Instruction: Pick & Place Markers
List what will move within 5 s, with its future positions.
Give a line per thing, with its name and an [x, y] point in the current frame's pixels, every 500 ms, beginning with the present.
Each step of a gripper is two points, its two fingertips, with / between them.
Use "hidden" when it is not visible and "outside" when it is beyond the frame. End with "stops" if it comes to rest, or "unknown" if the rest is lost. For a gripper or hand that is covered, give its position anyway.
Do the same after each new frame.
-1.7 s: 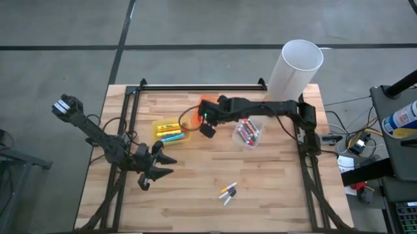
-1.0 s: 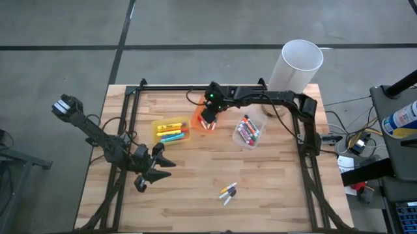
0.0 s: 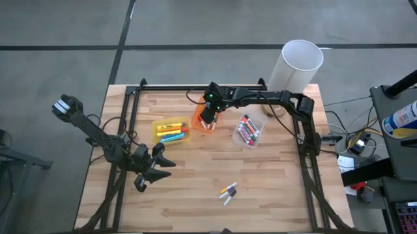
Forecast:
robot's right gripper: [205, 113]/[209, 108] [204, 127]/[207, 121] [203, 141]/[205, 133] [208, 162]/[209, 153] [210, 169]/[210, 160] [212, 172]/[212, 163] [213, 175]/[213, 166] stops

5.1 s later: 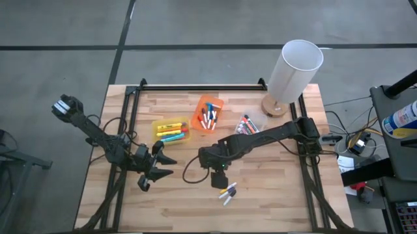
robot's right gripper: [213, 178]/[213, 169] [223, 186]/[223, 178] [229, 192]/[227, 183] [236, 188]/[233, 180] [234, 186]/[232, 181] [231, 181]/[231, 180] [223, 170]/[223, 169] [217, 138]/[217, 137] [212, 114]/[212, 113] [210, 115]/[213, 110] [208, 130]/[210, 123]

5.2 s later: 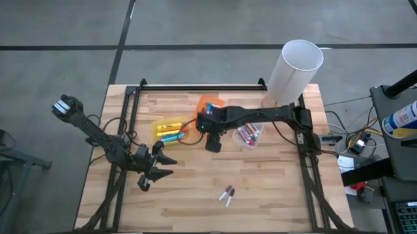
robot's right gripper: [209, 136]/[211, 130] [214, 144]/[215, 138] [216, 146]/[216, 141] [218, 148]/[219, 143] [223, 166]/[221, 161] [220, 173]/[218, 168] [224, 182]/[222, 176] [230, 189]/[226, 181] [227, 196]/[224, 190] [227, 194]/[225, 190] [225, 192]/[225, 191]

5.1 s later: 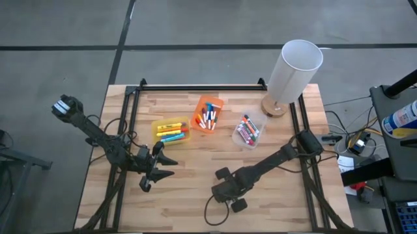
robot's right gripper: [225, 192]/[225, 191] [223, 192]/[223, 191] [221, 189]/[221, 188] [219, 188]/[219, 187] [216, 173]/[216, 172] [208, 131]/[208, 130] [205, 110]/[206, 109] [207, 115]/[208, 112] [220, 138]/[219, 131] [226, 180]/[222, 174] [234, 199]/[231, 194]

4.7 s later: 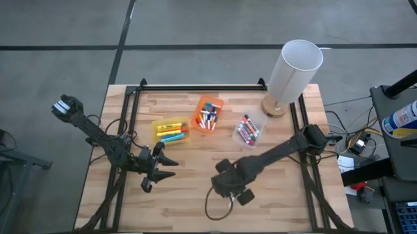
black-capped marker: [233, 198] hidden hidden hidden hidden [208, 120] [207, 121] [205, 124] stops
robot's left gripper: [178, 165]/[175, 173] [178, 165]/[175, 173] [178, 165]/[175, 173] [178, 165]/[175, 173] [178, 165]/[175, 173] [178, 165]/[176, 174] [178, 166]/[176, 174] [177, 161]/[175, 169] [178, 155]/[176, 163] [170, 144]/[169, 151] [163, 138]/[162, 146]
robot's right gripper: [231, 188]/[228, 183] [234, 201]/[230, 196] [235, 202]/[232, 197] [234, 196]/[233, 195] [217, 162]/[216, 161] [208, 117]/[209, 116] [208, 117]/[210, 114] [205, 121]/[207, 113] [199, 155]/[198, 145] [223, 162]/[221, 152] [244, 153]/[243, 143]

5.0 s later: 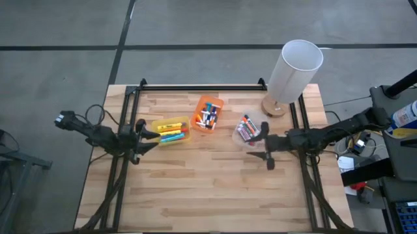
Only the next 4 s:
robot's left gripper: [163, 138]/[162, 146] [157, 134]/[156, 142] [155, 133]/[154, 140] [159, 136]/[158, 144] [162, 141]/[161, 148] stops
robot's right gripper: [244, 153]/[243, 143] [258, 149]/[257, 139] [263, 150]/[262, 140] [264, 151]/[262, 141] [261, 153]/[260, 143] stops

